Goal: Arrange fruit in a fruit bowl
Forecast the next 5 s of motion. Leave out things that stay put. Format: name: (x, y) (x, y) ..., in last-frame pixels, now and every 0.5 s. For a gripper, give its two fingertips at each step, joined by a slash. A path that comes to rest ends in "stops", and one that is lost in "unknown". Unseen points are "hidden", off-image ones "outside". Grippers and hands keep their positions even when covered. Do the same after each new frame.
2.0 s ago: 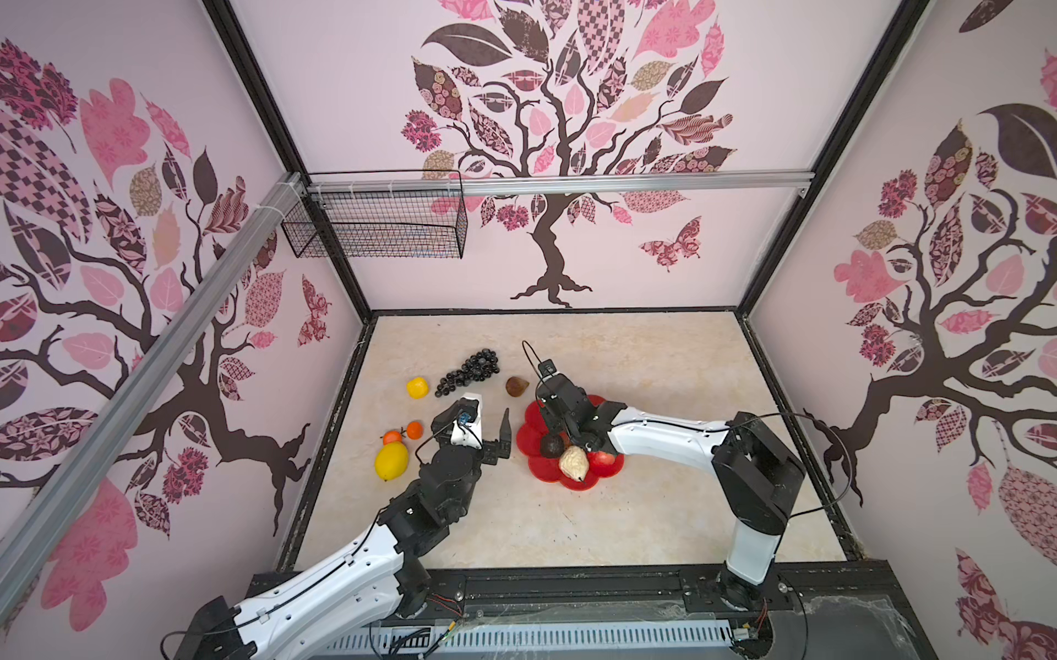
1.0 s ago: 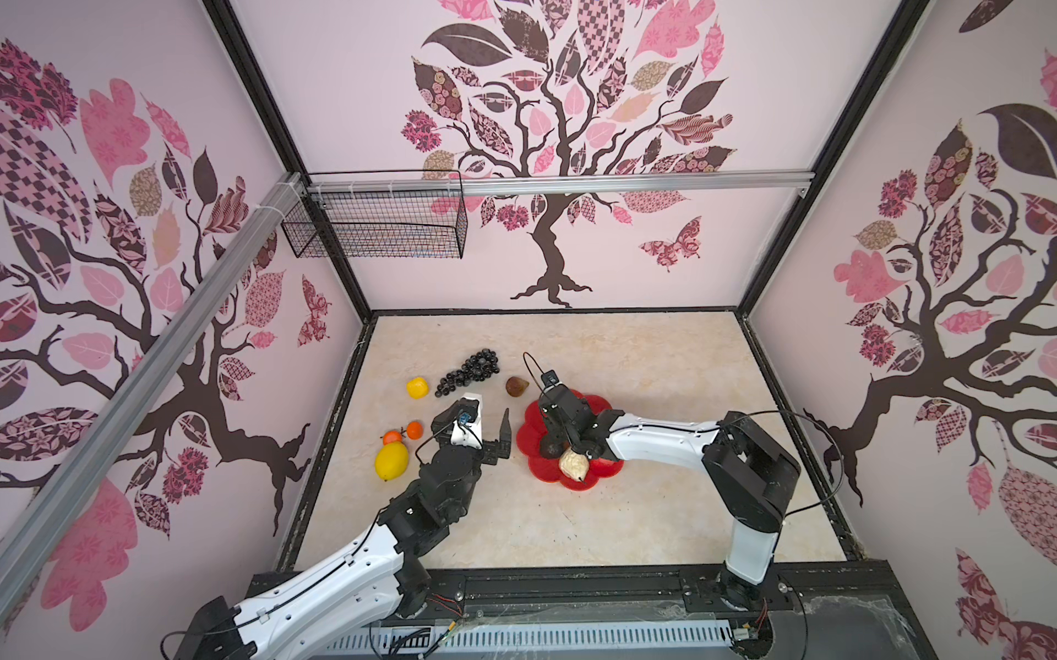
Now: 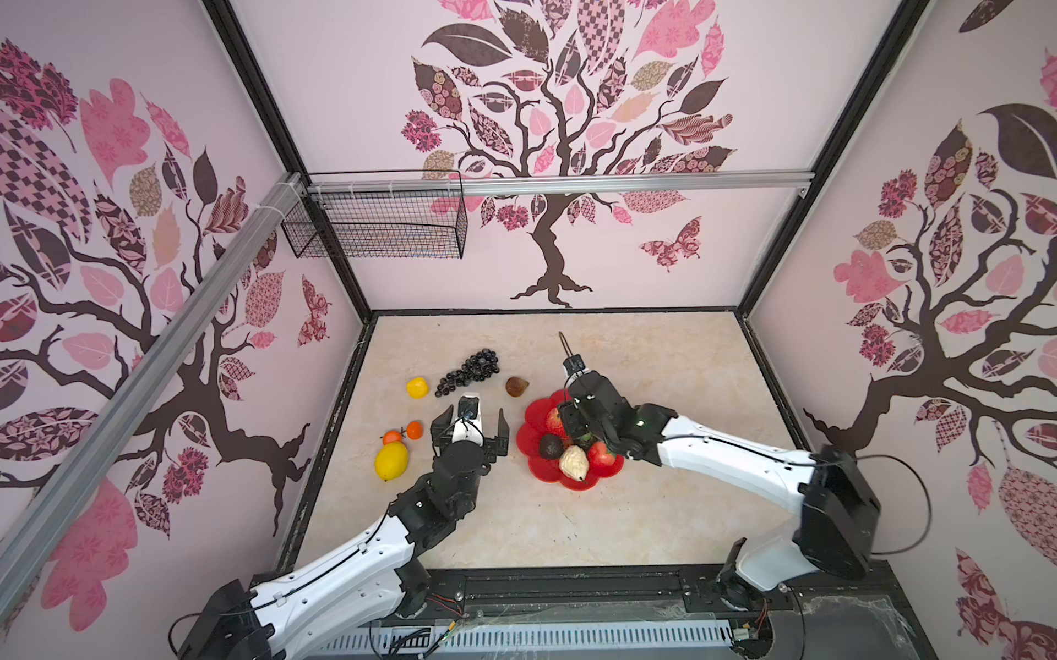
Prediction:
large yellow lemon: (391, 460) hidden hidden hidden (391, 460) hidden hidden hidden hidden (496, 426) (525, 428)
robot's left gripper: (455, 407)/(501, 411) (432, 392)/(475, 382) (381, 403)/(418, 383) (359, 445)/(394, 414) (363, 468)/(393, 434) (390, 459)/(415, 431) (403, 458)/(434, 432) (406, 459)/(431, 437) (420, 444)/(439, 428) (483, 440)/(496, 422) (529, 439)/(537, 420)
robot's right gripper: (559, 405)/(584, 394) (606, 432)/(639, 420) (621, 449)/(655, 438) (620, 457)/(654, 446) (620, 457)/(654, 446) (618, 459)/(652, 447) (616, 460)/(650, 449) (615, 461)/(650, 450) (611, 464)/(644, 453) (583, 461)/(612, 456) (549, 458)/(577, 451)

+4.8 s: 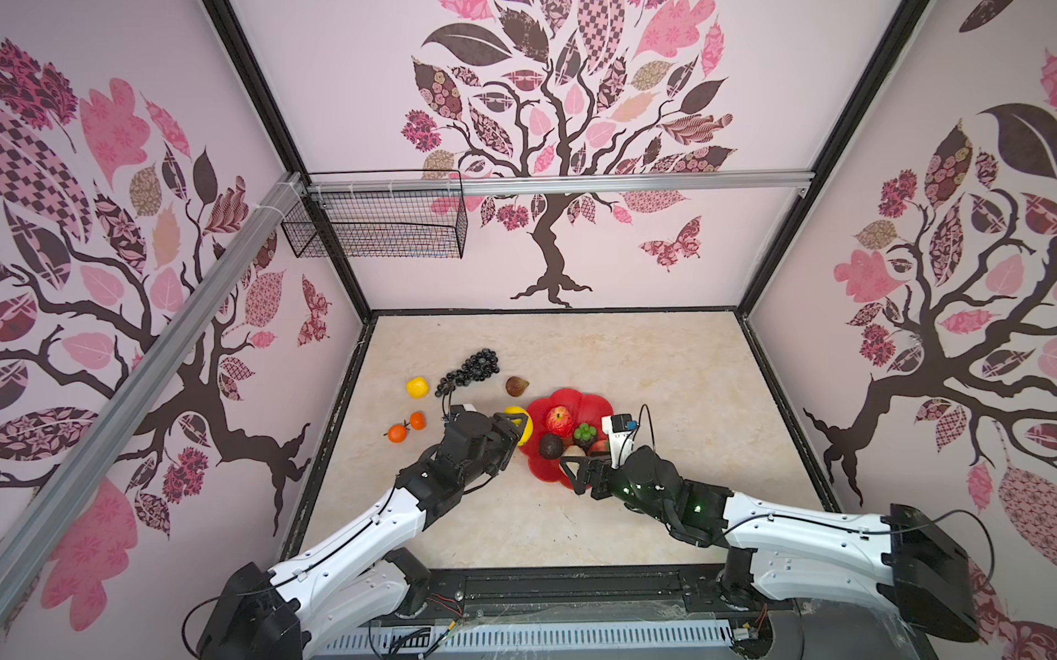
large yellow lemon: (515, 426) (540, 432) (545, 432) (550, 432) (553, 432) (572, 419) (594, 410) (602, 411) (600, 412) stops
robot's left gripper: (517, 438)/(526, 419) (543, 446)/(551, 427) (550, 449)/(558, 430) (555, 447)/(562, 428) (553, 450)/(563, 426) (495, 427)/(516, 401) (433, 428)/(473, 414) (430, 445)/(471, 437) stops
robot's right gripper: (560, 461)/(588, 456) (544, 456)/(572, 448) (541, 448)/(568, 440) (540, 441)/(564, 434) (542, 441)/(561, 435) (558, 435)/(577, 430) (586, 416)/(606, 412) (599, 418)/(619, 417) (592, 415)/(611, 414) stops

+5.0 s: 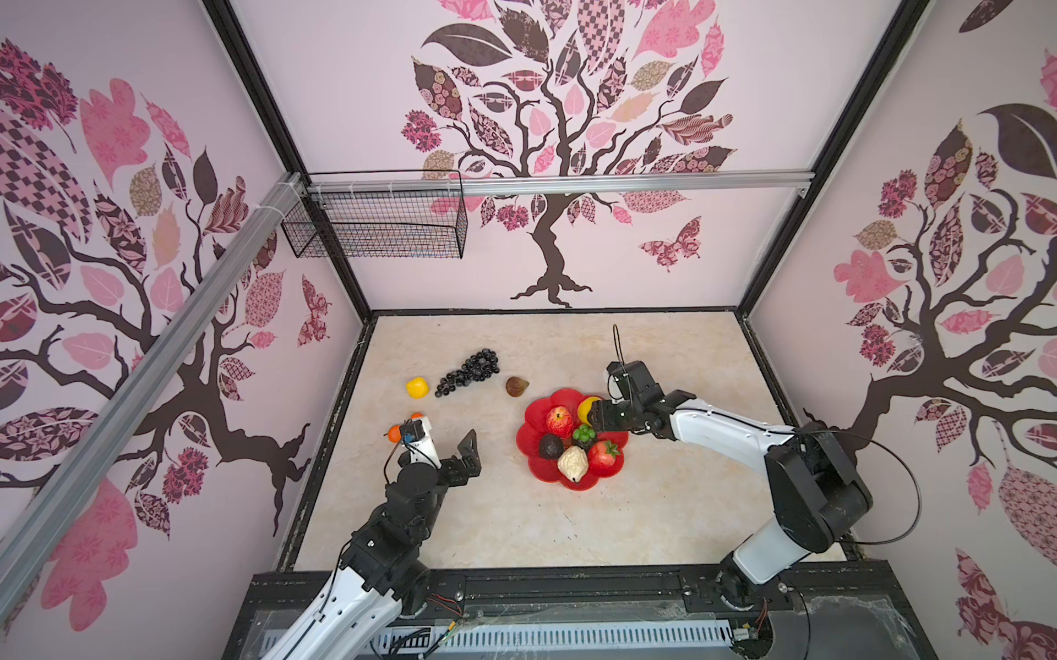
small yellow fruit: (416, 388) (416, 388) (416, 388) hidden (416, 388) (419, 388) (420, 388) (421, 388) (420, 378) hidden (537, 417)
robot's left gripper: (434, 439)/(475, 433) (434, 439)/(476, 433) (440, 443)/(480, 436) (419, 417)/(458, 400) (392, 389)/(427, 371) (396, 392)/(428, 379) (399, 394)/(426, 380) (407, 392)/(428, 381) (408, 384)/(424, 374) (431, 371)/(449, 361) (504, 399)/(523, 400)
robot's right gripper: (588, 417)/(612, 416) (590, 417)/(614, 416) (598, 404)/(625, 402) (624, 425)/(652, 424) (629, 438)/(659, 437) (629, 444)/(660, 442) (628, 445)/(659, 444) (628, 446)/(659, 444) (627, 446)/(658, 445) (626, 445)/(657, 444) (621, 441)/(650, 440)

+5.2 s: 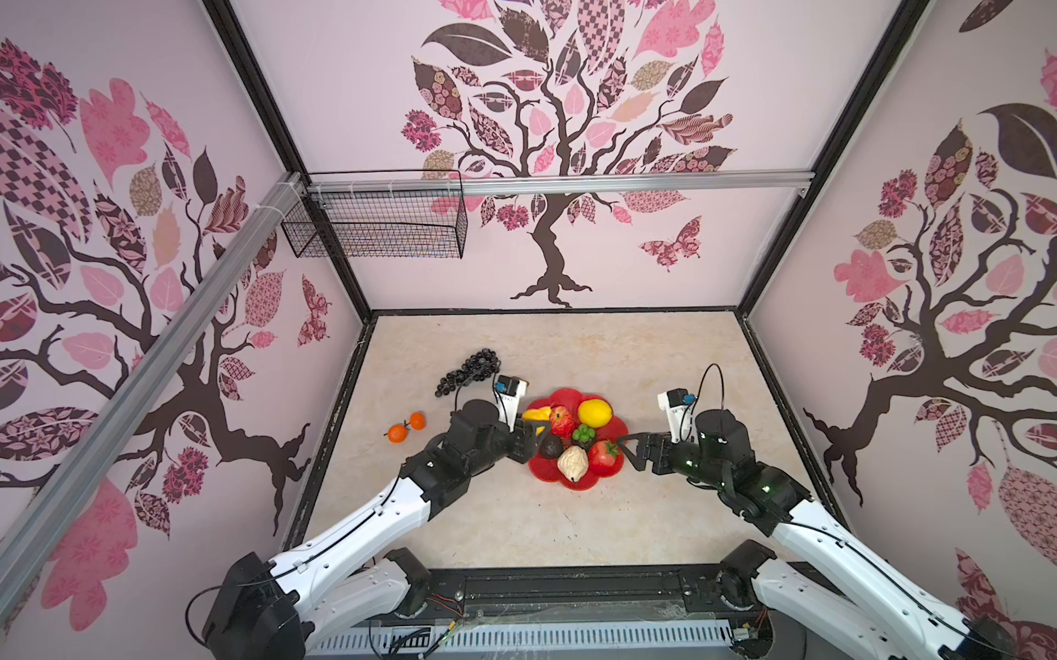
small yellow fruit: (537, 417) (561, 450) (566, 460) (568, 464) (570, 465) (570, 465) (568, 454) (562, 427) (563, 410) (568, 401) (569, 400)
robot's left gripper: (530, 418)/(548, 424) (559, 446)/(573, 460) (565, 456)/(576, 473) (569, 458)/(580, 476) (571, 460)/(581, 478) (570, 459)/(582, 480) (557, 453)/(577, 481) (467, 419)/(502, 429) stops
robot's right gripper: (617, 440)/(644, 438) (599, 449)/(617, 446) (588, 451)/(601, 450) (582, 460)/(590, 458) (582, 461)/(588, 460) (583, 460)/(585, 459) (584, 446)/(586, 446) (574, 414)/(575, 414) (568, 392)/(570, 391) stops

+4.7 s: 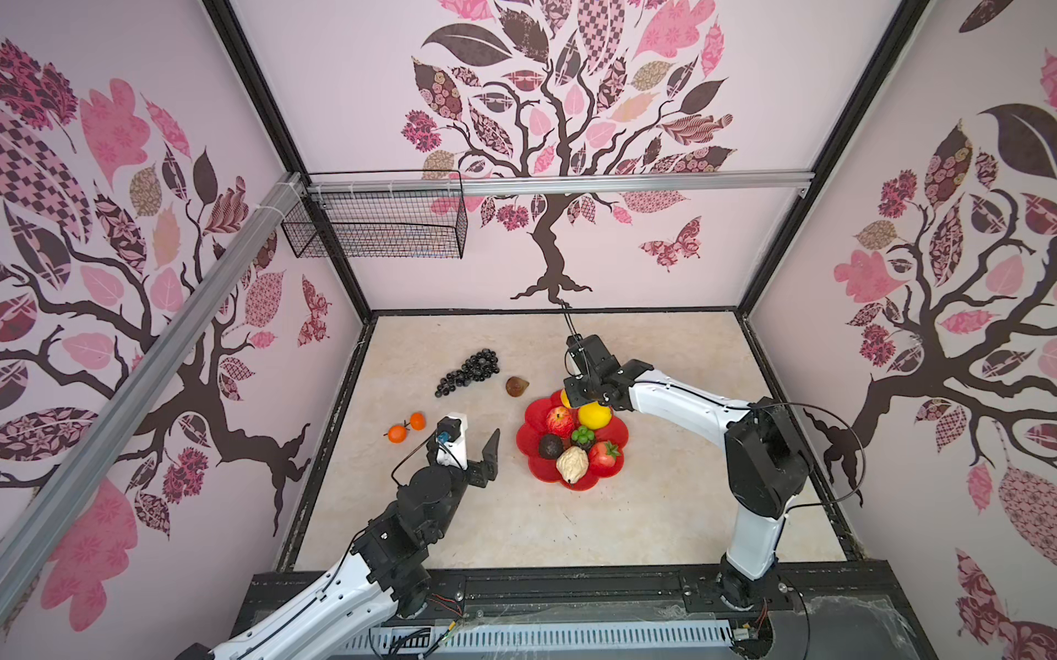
robot's left gripper: (464, 424)/(499, 432) (465, 424)/(500, 432) (465, 424)/(500, 433) (468, 427)/(503, 435) (488, 398)/(523, 401) (490, 385)/(521, 382) (498, 384)/(528, 383) (500, 382)/(527, 381) (506, 385)/(527, 384) (511, 384)/(528, 384) (505, 373)/(522, 372)
robot's right gripper: (575, 386)/(577, 386) (572, 393)/(576, 392) (568, 392)/(579, 389) (566, 395)/(584, 389) (606, 416)/(631, 409) (621, 446)/(649, 441) (618, 449)/(646, 444) (619, 453)/(647, 448) stops

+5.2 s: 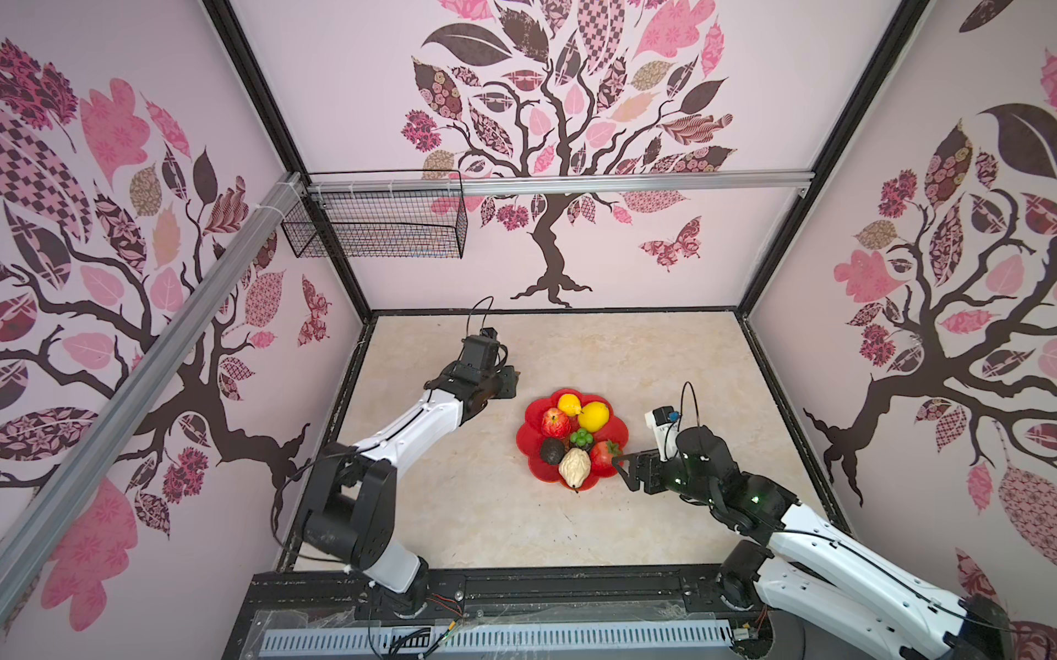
brown fig: hidden hidden hidden (563, 454) (564, 453) (566, 453) (566, 452) (569, 449) (597, 433) (611, 427) (611, 426)
robot's left gripper: (499, 378)/(516, 377) (535, 410)/(551, 417) (555, 433)/(568, 445) (567, 448)/(578, 463) (565, 443)/(577, 458) (567, 444)/(578, 458) (567, 445)/(579, 461) (562, 445)/(581, 470) (505, 418)/(539, 437) (481, 422)/(519, 436) (482, 423)/(520, 437)
robot's right gripper: (612, 461)/(640, 455) (603, 454)/(628, 449) (588, 454)/(609, 450) (576, 450)/(593, 447) (577, 455)/(586, 454) (578, 456)/(583, 455) (581, 457)/(583, 457) (582, 455)/(584, 454) (605, 436)/(607, 435) (623, 429)/(625, 429) (623, 427)/(625, 426)

